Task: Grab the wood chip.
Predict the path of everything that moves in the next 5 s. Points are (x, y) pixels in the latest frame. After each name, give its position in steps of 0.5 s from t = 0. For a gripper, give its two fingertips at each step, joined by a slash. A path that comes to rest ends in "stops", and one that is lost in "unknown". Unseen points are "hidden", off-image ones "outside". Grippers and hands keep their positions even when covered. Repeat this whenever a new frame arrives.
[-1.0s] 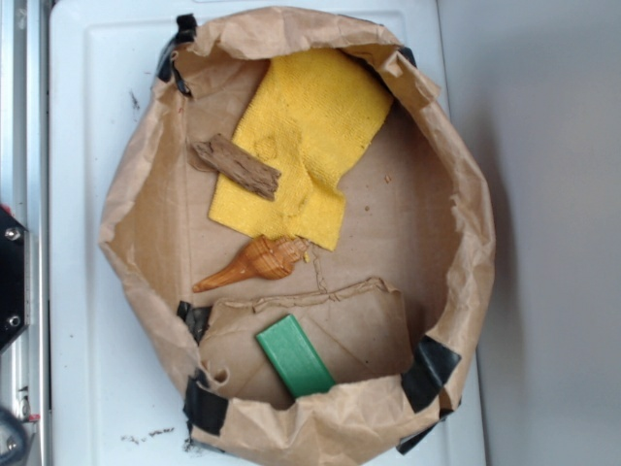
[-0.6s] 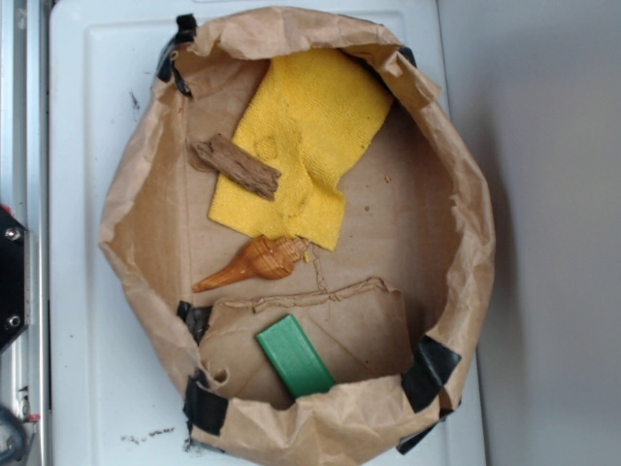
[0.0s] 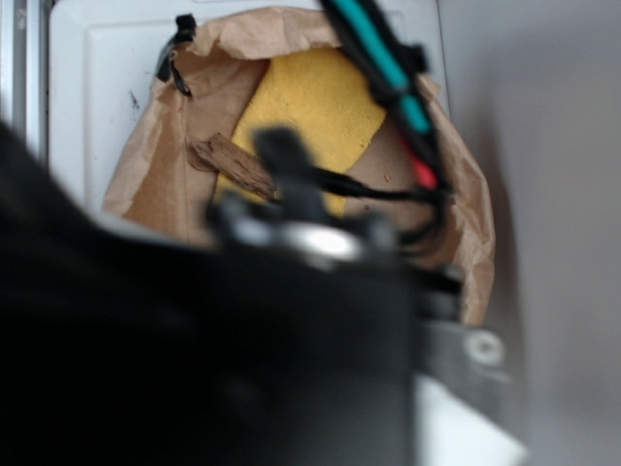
black robot gripper: outside (364, 160)/(306, 252) (330, 150)/(277, 233) (332, 149)/(279, 231) (344, 141)/(293, 223) (333, 130)/(291, 210) (300, 124)/(263, 204) (275, 125)/(241, 203) (260, 126)/(228, 199) (255, 134)/(226, 201) (243, 158)/(231, 186)

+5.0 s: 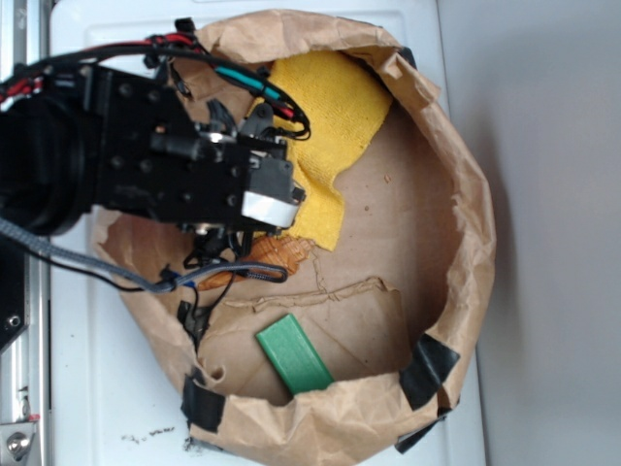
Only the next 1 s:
black robot gripper: (243, 158)/(231, 186) (242, 158)/(230, 186) (219, 149)/(208, 179)

